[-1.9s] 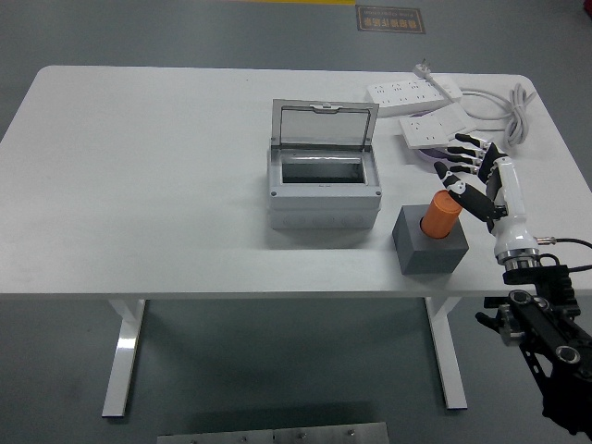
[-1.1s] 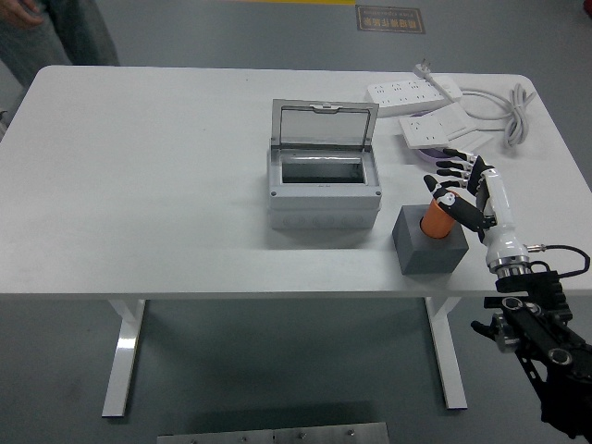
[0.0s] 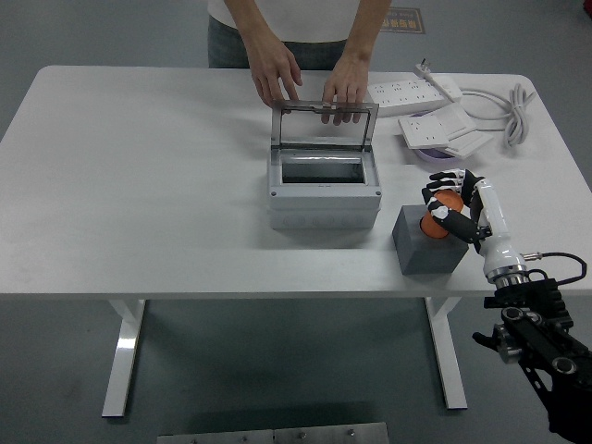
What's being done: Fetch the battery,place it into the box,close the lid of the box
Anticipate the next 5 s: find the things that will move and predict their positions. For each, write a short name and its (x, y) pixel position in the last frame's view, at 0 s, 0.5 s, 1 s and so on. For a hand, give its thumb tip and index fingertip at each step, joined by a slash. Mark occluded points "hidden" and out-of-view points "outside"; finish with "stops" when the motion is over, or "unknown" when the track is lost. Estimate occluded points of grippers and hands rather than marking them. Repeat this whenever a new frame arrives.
orange cylindrical battery: (441, 215) (441, 215) (441, 215) (441, 215) (443, 216) (445, 217) (447, 217) (451, 217) (462, 202) (445, 171) (408, 152)
dark grey holder block: (429, 240) (429, 240) (429, 240) (429, 240) (430, 242) (431, 243) (433, 244) (437, 246) (442, 245) stops
black and white robot hand: (425, 191)/(430, 178) (418, 191)/(424, 179) (414, 195)/(419, 183) (413, 200)/(421, 182) (421, 198)/(423, 188) (426, 196)/(425, 191) (428, 196)/(426, 191) (434, 193)/(432, 186) (445, 176)/(443, 168) (419, 151)/(418, 142) (372, 145)/(371, 130)
human hand on the left: (301, 84)/(297, 102) (312, 125)/(310, 138) (312, 124)/(312, 139) (312, 124)/(313, 140) (312, 124)/(313, 140) (312, 124)/(313, 140) (312, 124)/(313, 140) (312, 124)/(313, 140) (312, 124)/(313, 140) (312, 124)/(313, 140) (314, 128)/(318, 148)
human hand on the right: (325, 122)/(337, 124) (324, 137)/(341, 140) (324, 139)/(340, 141) (324, 140)/(339, 141) (324, 140)/(339, 141) (324, 140)/(339, 141) (324, 140)/(339, 141) (324, 140)/(339, 141) (324, 140)/(339, 141) (324, 140)/(339, 141) (330, 150)/(346, 151)

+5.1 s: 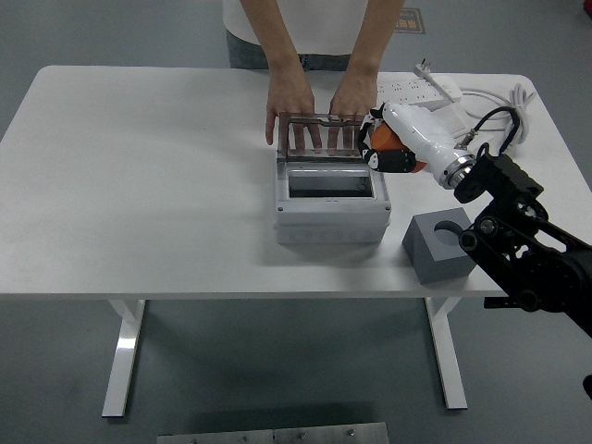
orange cylindrical battery: (400, 149) (372, 150) (341, 160) (330, 171) (330, 169) (329, 176) (332, 182) (333, 183) hidden hidden hidden
black and white robot hand: (362, 144)/(362, 129) (337, 149)/(339, 131) (309, 164)/(309, 144) (298, 175)/(297, 157) (296, 172)/(297, 153) (295, 181)/(295, 161) (299, 191)/(297, 166) (295, 190)/(299, 165) (288, 185)/(301, 165) (297, 175)/(313, 161) (326, 144)/(339, 141)

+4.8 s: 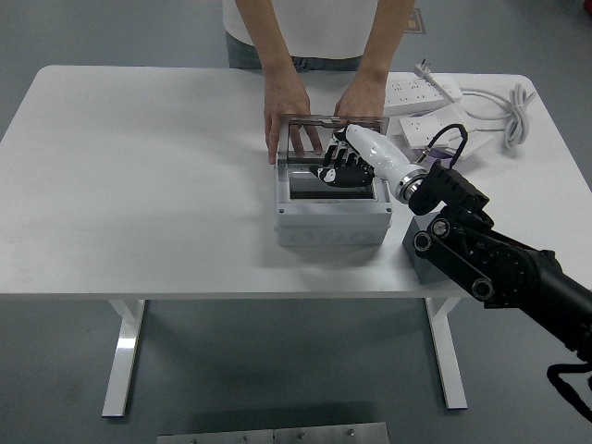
transparent hinged box lid: (332, 139) (332, 139) (332, 139) (332, 139) (332, 139) (332, 139) (332, 142) (332, 149) (332, 162) (332, 177) (332, 180)
black and white robot hand: (311, 169)/(326, 163) (350, 106)/(359, 107) (340, 76)/(349, 81) (313, 92)/(331, 89) (303, 94)/(324, 96) (307, 104)/(325, 109) (302, 127)/(320, 125) (295, 137)/(315, 129) (293, 154)/(314, 144) (295, 161)/(317, 152) (344, 123)/(358, 120)
human hand on the left: (308, 130)/(320, 153) (308, 130)/(320, 153) (308, 130)/(320, 153) (308, 130)/(320, 153) (308, 130)/(320, 153) (308, 130)/(320, 153) (308, 130)/(320, 153) (308, 130)/(320, 152) (308, 130)/(319, 151) (288, 85)/(290, 105) (195, 51)/(194, 59)
human hand on the right: (332, 154)/(350, 154) (332, 154)/(350, 154) (332, 154)/(349, 154) (332, 154)/(349, 154) (332, 154)/(349, 154) (332, 154)/(349, 154) (332, 154)/(349, 154) (331, 146)/(348, 151) (330, 127)/(342, 145) (330, 122)/(339, 140) (189, 42)/(193, 60)

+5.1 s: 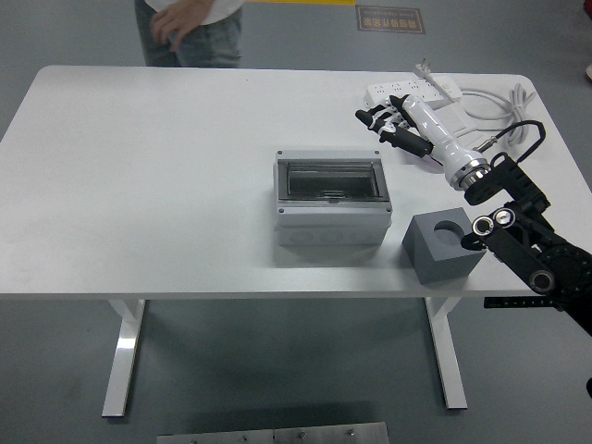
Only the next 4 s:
black and white robot hand: (356, 114)/(368, 112) (458, 89)/(444, 96) (535, 97)/(529, 85) (560, 93)/(554, 80) (546, 89)/(544, 80) (535, 91)/(546, 79) (536, 97)/(556, 74) (547, 91)/(555, 73) (549, 87)/(554, 70)

